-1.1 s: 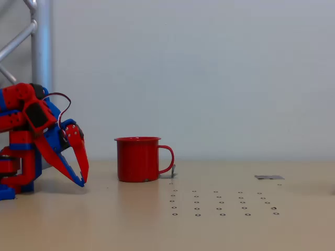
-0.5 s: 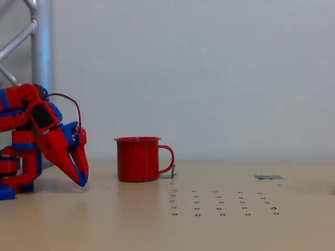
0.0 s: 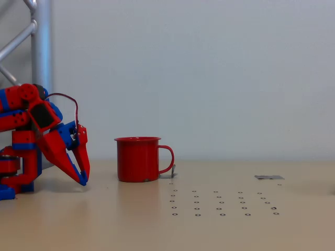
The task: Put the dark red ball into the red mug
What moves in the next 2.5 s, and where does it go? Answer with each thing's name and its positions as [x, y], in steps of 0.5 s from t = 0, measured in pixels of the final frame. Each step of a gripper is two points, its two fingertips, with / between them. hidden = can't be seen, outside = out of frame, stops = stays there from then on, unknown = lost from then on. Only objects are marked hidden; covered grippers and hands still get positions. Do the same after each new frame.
red and blue gripper: [85, 185]/[87, 181] [90, 182]/[92, 178] [94, 178]/[97, 174] [94, 178]/[97, 174] [90, 181]/[92, 177] [88, 181]/[91, 177]

